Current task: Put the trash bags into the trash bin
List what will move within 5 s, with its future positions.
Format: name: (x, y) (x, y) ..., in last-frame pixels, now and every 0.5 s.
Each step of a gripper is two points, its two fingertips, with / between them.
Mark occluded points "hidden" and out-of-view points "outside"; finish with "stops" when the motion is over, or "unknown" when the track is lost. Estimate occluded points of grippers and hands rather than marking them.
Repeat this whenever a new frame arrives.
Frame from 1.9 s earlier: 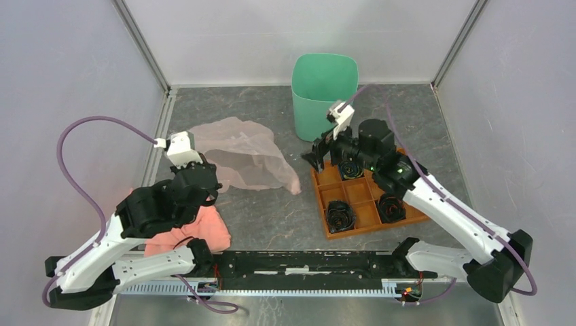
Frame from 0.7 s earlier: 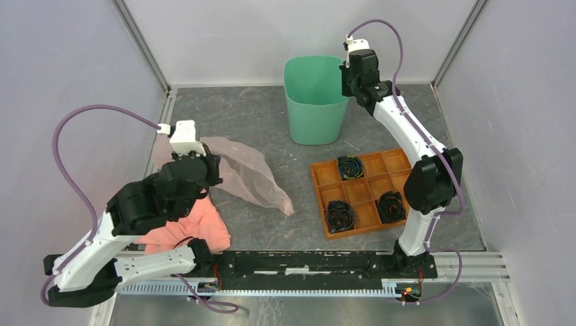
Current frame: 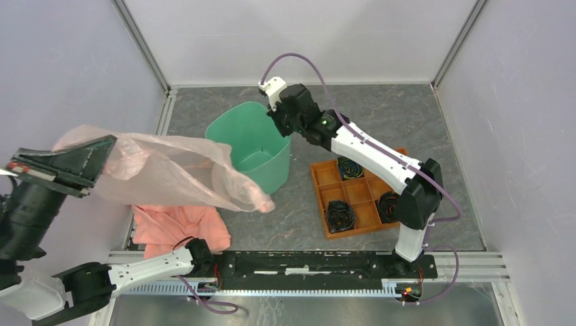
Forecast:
translucent pink trash bag: (162, 170) (155, 169) (184, 146) (223, 111) (240, 110) (230, 124) (219, 139) (235, 134) (250, 125) (251, 116) (255, 113)
green trash bin: (250, 149) (245, 164) stops
robot's left gripper: (117, 134)/(117, 134) (150, 98)/(150, 98) (144, 61)/(144, 61) (196, 43)/(196, 43) (248, 69)/(248, 69) (207, 71)/(207, 71) (224, 71)/(224, 71) (268, 63)/(268, 63) (243, 99)/(256, 98) (196, 146)/(220, 141) (201, 148)/(234, 142)
robot's right gripper: (277, 121)/(277, 121) (273, 141)/(289, 129) (316, 137)/(340, 121) (299, 122)/(319, 98) (277, 111)/(299, 90) (274, 98)/(298, 79) (254, 103)/(266, 92) (291, 88)/(291, 88) (299, 91)/(299, 91) (309, 86)/(309, 86) (302, 91)/(302, 91)

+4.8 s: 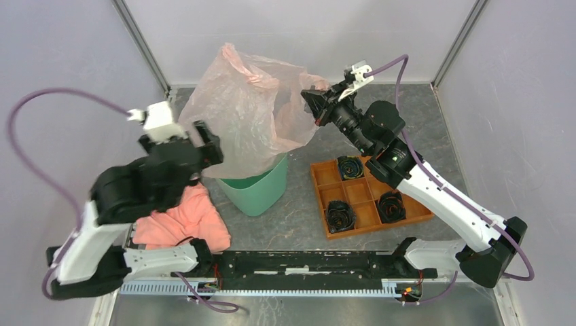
translucent pink trash bag: (250, 113) (264, 113) (257, 132) (251, 132) (258, 134) (265, 135) (265, 132) (265, 125) (268, 119) (268, 116) (272, 115)
green trash bin: (246, 165) (246, 165) (245, 168) (244, 171) (250, 173) (256, 174) (259, 168) (264, 155) (268, 138) (268, 138) (273, 139)
robot's left gripper: (184, 146)/(217, 138) (230, 143)/(256, 137) (247, 170)/(268, 163) (248, 163)/(271, 156) (279, 142)/(302, 139) (249, 158)/(273, 158) (227, 190)/(249, 188) (238, 179)/(260, 172) (234, 158)/(259, 150) (246, 158)/(262, 143) (253, 150)/(258, 145)
robot's right gripper: (304, 90)/(304, 90) (300, 92)/(300, 92) (279, 105)/(279, 105) (264, 117)/(264, 117) (282, 114)/(282, 114) (285, 116)/(285, 116) (283, 117)/(283, 117) (283, 121)/(283, 121) (289, 131)/(289, 131) (288, 124)/(288, 124) (289, 123)/(289, 123)

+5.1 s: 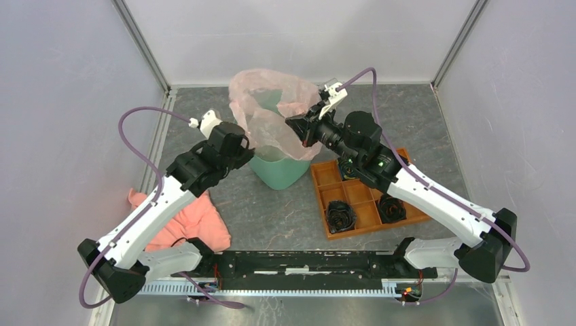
translucent pink trash bag: (274, 115) (274, 124) (272, 131) (268, 135) (268, 137) (266, 137) (263, 137) (258, 146) (265, 150) stops
green trash bin: (275, 140) (274, 158) (273, 167) stops
robot's left gripper: (249, 150)/(252, 147) (238, 151)/(239, 151) (214, 163)/(237, 158) (178, 152)/(206, 143) (216, 120)/(242, 113) (204, 122)/(230, 115) (213, 121)/(213, 121) (217, 133)/(217, 133) (231, 143)/(231, 143) (229, 148)/(229, 148) (219, 149)/(219, 149)
robot's right gripper: (287, 119)/(287, 119) (283, 117)/(283, 117) (266, 145)/(266, 145) (266, 154)/(266, 154) (268, 158)/(268, 158) (270, 159)/(270, 159) (275, 152)/(275, 152) (257, 155)/(257, 155) (263, 168)/(263, 168) (269, 151)/(269, 150) (292, 147)/(295, 144)

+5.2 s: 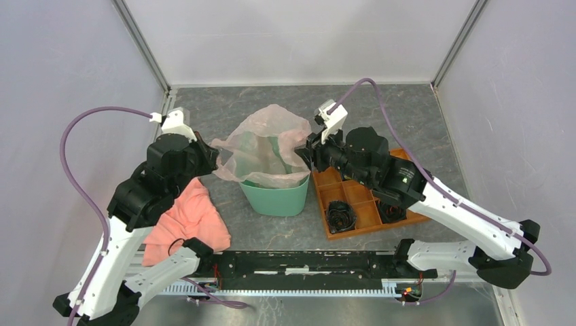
translucent pink trash bag: (265, 150) (267, 150) (269, 143) (259, 136) (261, 137) (260, 137) (260, 137) (261, 138) (260, 138) (259, 140) (259, 147)
robot's left gripper: (217, 150)/(217, 150) (218, 153)/(218, 153) (234, 159)/(234, 159) (194, 143)/(194, 143) (190, 155)/(191, 155) (187, 160)/(194, 158) (195, 183)/(216, 167) (223, 189)/(234, 169) (224, 173)/(228, 164) (227, 171)/(227, 171) (225, 183)/(225, 183)
robot's right gripper: (295, 148)/(303, 141) (314, 154)/(320, 151) (303, 142)/(307, 141) (325, 129)/(325, 129) (340, 127)/(340, 127) (339, 130)/(348, 125) (325, 150)/(347, 140) (315, 146)/(325, 144) (312, 136)/(319, 135) (313, 140)/(313, 140) (319, 161)/(319, 161)

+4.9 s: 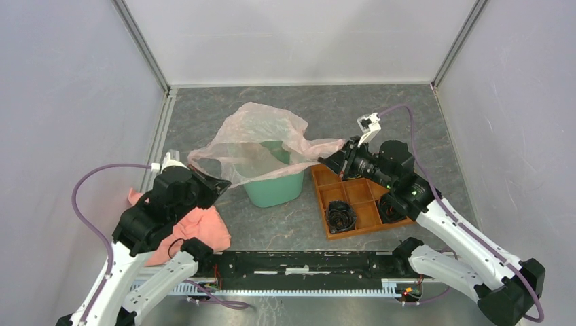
translucent pink trash bag: (259, 147) (260, 149) (265, 151) (265, 151) (265, 150) (265, 150) (265, 150) (267, 150) stops
robot's left gripper: (229, 182)/(229, 182) (225, 182)/(225, 182) (198, 192)/(217, 178) (195, 155)/(224, 147) (202, 146)/(231, 141) (195, 146)/(226, 142) (198, 146)/(228, 143) (215, 140)/(219, 140) (227, 138)/(227, 138) (248, 139)/(248, 139) (247, 149)/(247, 149)
robot's right gripper: (319, 158)/(319, 158) (314, 164)/(315, 164) (331, 173)/(348, 155) (319, 155)/(335, 129) (304, 154)/(315, 125) (302, 145)/(315, 114) (293, 137)/(315, 111) (295, 114)/(297, 111) (280, 139)/(280, 139) (283, 128)/(283, 128) (275, 144)/(285, 132)

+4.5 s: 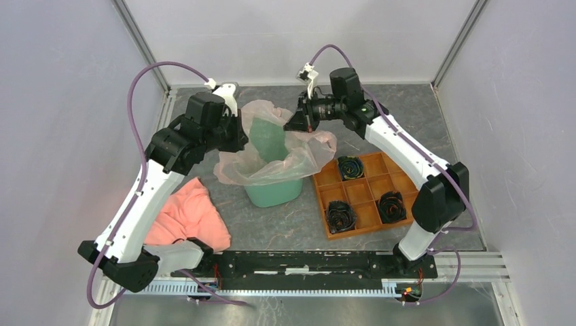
translucent pink trash bag: (272, 148) (271, 151) (270, 154) (267, 159) (266, 159) (266, 159) (267, 156) (267, 152) (267, 145) (269, 147) (272, 152)
robot's left gripper: (247, 139)/(247, 139) (247, 149)/(247, 149) (240, 151)/(240, 151) (234, 147)/(234, 147) (225, 142)/(225, 142) (223, 142)/(223, 142) (223, 143)/(223, 143) (217, 135)/(217, 135) (214, 127)/(214, 127) (230, 156)/(230, 156) (212, 175)/(231, 162)
robot's right gripper: (284, 128)/(284, 128) (275, 145)/(284, 133) (264, 104)/(279, 86) (251, 145)/(259, 138) (278, 120)/(293, 90) (290, 153)/(291, 130) (292, 141)/(292, 141) (316, 105)/(316, 105) (311, 102)/(311, 102) (317, 150)/(317, 150) (328, 133)/(342, 127)

